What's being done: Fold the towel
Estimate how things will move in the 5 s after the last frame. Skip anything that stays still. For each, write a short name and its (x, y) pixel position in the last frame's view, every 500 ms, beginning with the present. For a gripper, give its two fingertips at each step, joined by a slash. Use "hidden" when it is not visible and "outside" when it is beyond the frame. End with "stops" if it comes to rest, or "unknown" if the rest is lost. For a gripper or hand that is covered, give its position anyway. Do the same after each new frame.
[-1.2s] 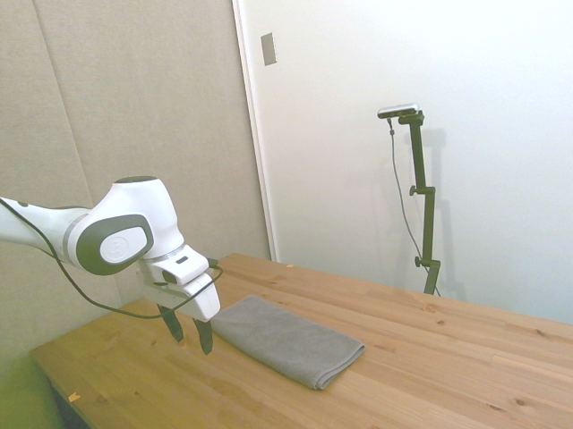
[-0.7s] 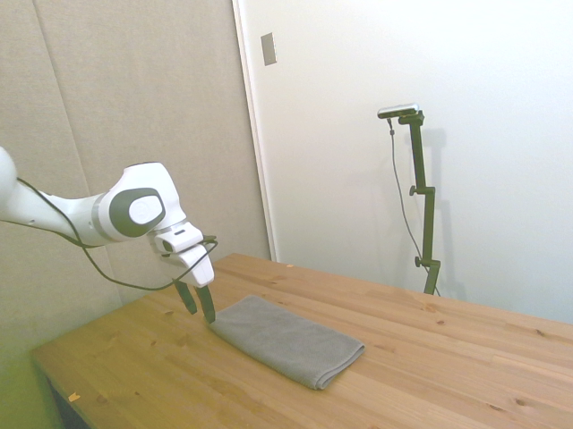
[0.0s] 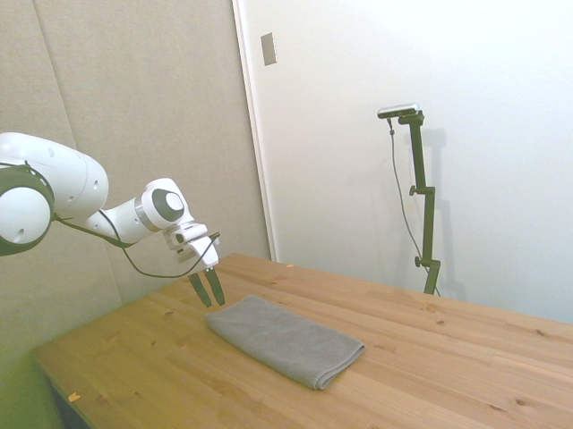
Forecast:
gray towel: (283, 340) (283, 340) (283, 340) (283, 340) (283, 340) (283, 339) (283, 334) (283, 329) (298, 333) (310, 341) (314, 349)
gripper: (222, 301)/(210, 303) (224, 300)/(212, 302) (233, 308)/(222, 310) (242, 311)/(228, 312) (242, 312)/(228, 312) (239, 314)/(230, 314) (234, 307)/(233, 306) (246, 287)/(246, 287) (281, 295)/(281, 295) (312, 319)/(312, 319) (317, 319)/(316, 318)

